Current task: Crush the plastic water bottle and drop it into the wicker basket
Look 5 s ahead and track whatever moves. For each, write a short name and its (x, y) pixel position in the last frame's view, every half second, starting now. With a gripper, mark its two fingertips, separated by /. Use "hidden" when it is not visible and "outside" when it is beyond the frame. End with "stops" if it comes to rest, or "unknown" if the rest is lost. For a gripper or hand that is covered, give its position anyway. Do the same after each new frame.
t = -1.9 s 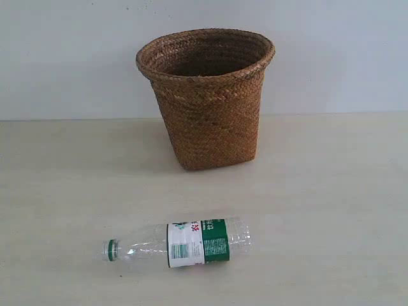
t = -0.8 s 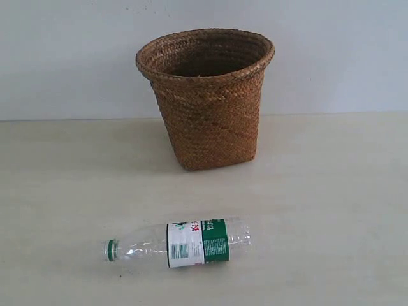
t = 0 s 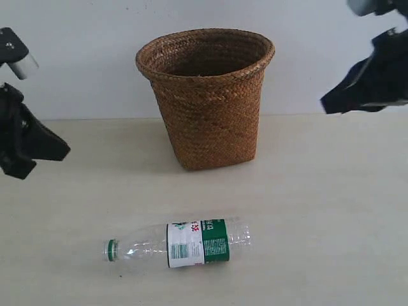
clear plastic bottle with green and white label: (182, 244) (182, 244) (182, 244) (182, 244) (181, 246) (181, 246) (181, 249) (182, 253) stops
robot's left gripper: (63, 149)/(65, 151) (101, 210)/(101, 214) (109, 223)/(101, 268) (126, 239)/(116, 284) (123, 251)/(119, 272) (123, 253)/(119, 274) (123, 253)/(119, 274) (123, 254)/(119, 275) (124, 255)/(121, 276) (125, 255)/(122, 276) (121, 258)/(118, 279)
robot's right gripper: (325, 108)/(325, 108) (232, 180)/(232, 179) (225, 189)/(225, 189) (225, 189)/(225, 189) (221, 211)/(222, 210) (175, 212)/(175, 212) (161, 235)/(161, 235) (169, 250)/(169, 250) (178, 258)/(178, 258) (182, 264)/(182, 264) (196, 214)/(197, 213)

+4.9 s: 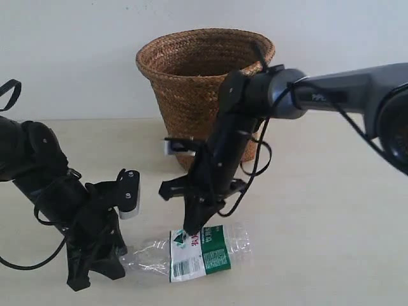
clear plastic bottle with green and white label: (184, 254) (180, 256) (180, 258) (181, 260) (181, 257) (185, 241) (196, 187) (211, 92) (209, 54) (206, 95) (209, 112)
robot's left gripper: (123, 256)/(120, 277) (120, 259)/(116, 280) (120, 259)/(117, 280) (120, 259)/(117, 280) (121, 259)/(117, 280) (120, 245)/(116, 267) (131, 207)/(126, 228) (151, 69)/(157, 86) (160, 4)/(191, 42) (151, 67)/(152, 70) (69, 106)/(71, 108)
robot's right gripper: (187, 233)/(187, 233) (200, 238)/(200, 238) (205, 246)/(206, 245) (207, 265)/(207, 265) (204, 245)/(204, 245) (228, 175)/(228, 175) (335, 182)/(335, 182) (348, 170)/(348, 170) (339, 171)/(340, 171) (342, 167)/(343, 167) outside

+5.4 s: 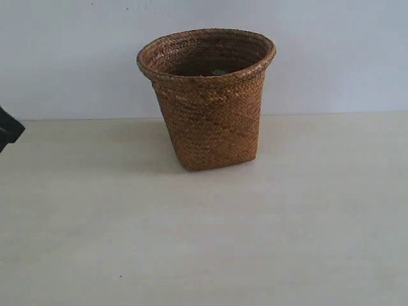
robot's left gripper: (13, 126)/(15, 128) outside outside outside outside outside outside outside outside stops

